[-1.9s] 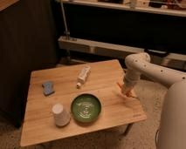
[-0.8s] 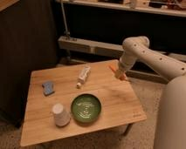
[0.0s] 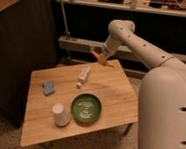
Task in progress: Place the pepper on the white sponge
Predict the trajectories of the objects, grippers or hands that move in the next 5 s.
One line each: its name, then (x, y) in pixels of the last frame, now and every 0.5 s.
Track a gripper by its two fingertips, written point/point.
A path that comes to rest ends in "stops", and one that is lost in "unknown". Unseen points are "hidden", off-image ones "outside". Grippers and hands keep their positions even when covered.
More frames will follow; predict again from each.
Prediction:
orange pepper: (100, 59) (101, 59) (100, 59) (92, 55) (84, 52) (76, 50) (74, 51) (71, 50) (66, 50) (60, 53) (55, 54)
robot's right gripper: (101, 61)/(102, 60) (101, 61)/(102, 60) (101, 60)/(101, 60) (90, 54)/(90, 54) (81, 50)/(81, 49) (77, 51)/(77, 50) (76, 51)/(76, 50) (73, 50)/(73, 49) (68, 51)/(68, 49) (63, 53)/(63, 52) (54, 56)/(54, 55)

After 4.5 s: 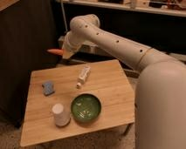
orange pepper: (60, 53) (55, 54) (50, 56) (45, 58) (43, 63) (41, 68) (41, 72) (42, 74) (42, 76) (42, 78) (42, 80)
robot's right gripper: (63, 53)/(63, 52) (54, 56)/(54, 55) (48, 58)/(48, 56) (48, 58)/(48, 56) (43, 63)/(43, 61) (40, 69)/(40, 68) (44, 72)/(43, 72) (44, 75)/(44, 74) (43, 77)/(43, 76) (44, 78)/(43, 78) (44, 80)/(43, 79)

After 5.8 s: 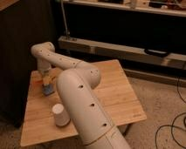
orange pepper: (42, 82) (44, 84) (44, 84) (44, 85) (44, 85) (44, 85) (44, 85) (44, 85) (44, 85) (45, 87) (45, 88)
robot's right gripper: (43, 83)/(43, 82) (45, 84)/(45, 83) (45, 84)/(45, 84) (46, 84)/(46, 83) (46, 84)/(46, 83) (45, 84)/(45, 83) (45, 85)/(45, 84) (46, 85)/(45, 84) (47, 90)/(45, 80) (48, 91)/(45, 79) (48, 92)/(45, 79)

